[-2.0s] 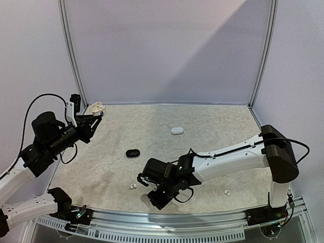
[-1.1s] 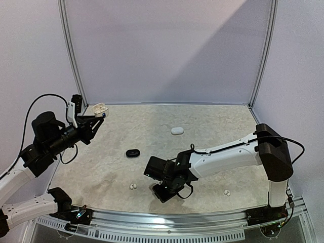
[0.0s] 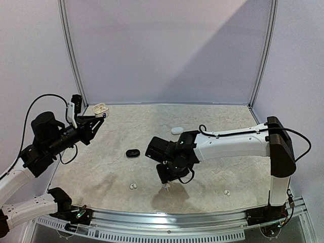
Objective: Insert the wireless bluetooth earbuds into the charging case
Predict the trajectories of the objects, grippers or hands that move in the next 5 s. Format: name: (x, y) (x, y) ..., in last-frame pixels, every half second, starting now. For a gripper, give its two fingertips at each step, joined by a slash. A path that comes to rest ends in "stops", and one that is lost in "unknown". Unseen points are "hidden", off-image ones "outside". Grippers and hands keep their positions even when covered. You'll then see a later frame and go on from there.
small cream charging case: (101, 110) (104, 114) (105, 115) (105, 115) (106, 115) (106, 115) (107, 115) (109, 113) (114, 111) (114, 109) (114, 107)
white stemmed earbud: (167, 187) (167, 187) (167, 187) (167, 187) (168, 187) (169, 188) hidden hidden (120, 92) (111, 99) (110, 105)
robot's left gripper: (100, 117)/(103, 119) (103, 121)/(106, 123) (104, 121)/(106, 123) (104, 121)/(107, 123) (104, 122)/(107, 123) (104, 122)/(107, 123) (104, 122)/(107, 123) (107, 120)/(109, 122) (115, 117)/(117, 120) (113, 113)/(116, 117) (113, 112)/(115, 116)
robot's right gripper: (163, 177)/(174, 174) (161, 180)/(172, 179) (166, 184)/(171, 183) (166, 185)/(171, 184) (165, 186)/(172, 185) (167, 187)/(172, 186) (168, 187)/(171, 186) (152, 153)/(155, 152) (113, 87)/(117, 87) (101, 96)/(105, 95) (106, 100)/(110, 99)

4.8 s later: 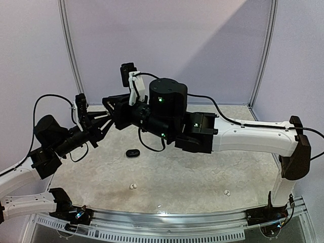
small cream charging case: (113, 107) (114, 106) (115, 107) (115, 107) (115, 107) (115, 108) (115, 112) (116, 116) (125, 131) (126, 143) (124, 141)
white stemmed earbud: (109, 104) (111, 105) (112, 107) (112, 108) (112, 109) (112, 110) hidden hidden (128, 131) (128, 141) hidden
robot's left gripper: (113, 113)/(115, 116) (113, 113)/(116, 116) (114, 113)/(116, 116) (114, 113)/(116, 117) (113, 113)/(116, 116) (114, 114)/(116, 118) (115, 117)/(118, 120) (117, 122)/(119, 124) (122, 136)/(124, 141) (121, 140)/(121, 145) (120, 139)/(120, 143)
robot's right gripper: (104, 101)/(108, 100) (107, 101)/(111, 100) (107, 103)/(111, 102) (108, 104)/(112, 103) (108, 105)/(113, 104) (108, 107)/(114, 105) (107, 110)/(117, 107) (107, 114)/(121, 109) (119, 93)/(134, 89) (124, 120)/(139, 115) (125, 140)/(138, 136)

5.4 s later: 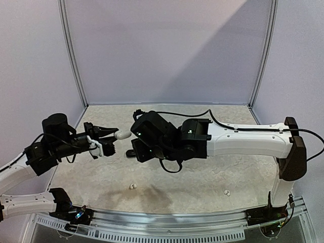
small cream charging case: (123, 134) (127, 152) (129, 146) (126, 138) (116, 136) (116, 148) stops
robot's left gripper: (118, 131)/(119, 137) (123, 151)/(122, 158) (126, 147)/(125, 152) (123, 131)/(124, 132) (112, 141)/(114, 139) (111, 153)/(117, 147) (99, 150)/(113, 140) (94, 137)/(108, 131) (95, 137)/(109, 131) stops
robot's right gripper: (134, 147)/(147, 142) (151, 132)/(163, 125) (121, 133)/(130, 127) (159, 121)/(172, 119) (180, 137)/(194, 137) (180, 143)/(194, 144) (174, 121)/(193, 119) (171, 125)/(186, 121) (168, 130)/(183, 128) (170, 130)/(184, 128) (173, 131)/(185, 129)

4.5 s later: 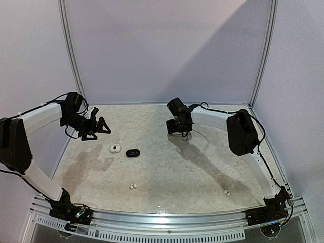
white oval charging case: (177, 131) (178, 131) (182, 131) (160, 101) (139, 105) (130, 110) (133, 115) (128, 132) (127, 138) (128, 138) (137, 123)
robot's left gripper: (97, 138)/(110, 132) (98, 138)/(111, 131) (102, 130)/(113, 125) (115, 87)/(121, 86) (131, 100)/(135, 103) (135, 110)/(136, 111) (131, 114)/(132, 117) (126, 135)/(124, 141) (124, 136)/(122, 142) (123, 138)/(121, 144) (113, 121)/(109, 142)
robot's right gripper: (171, 130)/(184, 128) (173, 131)/(185, 129) (175, 130)/(188, 129) (148, 95)/(164, 85) (129, 108)/(147, 90) (124, 115)/(140, 96) (131, 129)/(152, 102) (145, 125)/(157, 106) (130, 137)/(135, 128) (127, 140)/(129, 136) (145, 115)/(146, 111)

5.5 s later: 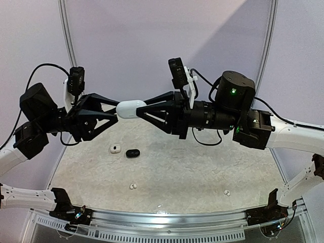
white oval charging case: (132, 109) (130, 104) (129, 104) (132, 116) (133, 124) (132, 127) (135, 132) (133, 132) (131, 130) stops
robot's left gripper: (122, 106)/(116, 118) (124, 106)/(120, 113) (124, 105)/(122, 110) (127, 116)/(126, 123) (128, 124)/(127, 131) (126, 131)/(125, 138) (129, 136)/(129, 141) (127, 134)/(127, 138) (125, 133)/(125, 137) stops
robot's right gripper: (138, 111)/(139, 106) (136, 106)/(138, 101) (135, 107)/(137, 100) (131, 117)/(141, 103) (130, 128)/(139, 114) (132, 122)/(141, 111) (133, 128)/(143, 117) (165, 101)/(177, 98) (233, 176)/(241, 176) (229, 188)/(235, 188) (227, 190)/(231, 190)

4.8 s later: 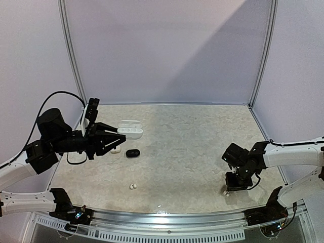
white clip earbud: (226, 193) (225, 196) (223, 198) (222, 199) (222, 200) (222, 199) (222, 199) (221, 201) (218, 203) stops
robot's right gripper: (228, 190)/(233, 189) (227, 192)/(231, 192) (224, 195)/(227, 195) (223, 195)/(228, 195) (224, 196)/(229, 197) (224, 193)/(231, 193) (223, 196)/(228, 196) (221, 200)/(225, 199) (218, 203)/(223, 203) (213, 200)/(219, 200) (208, 192)/(220, 188)

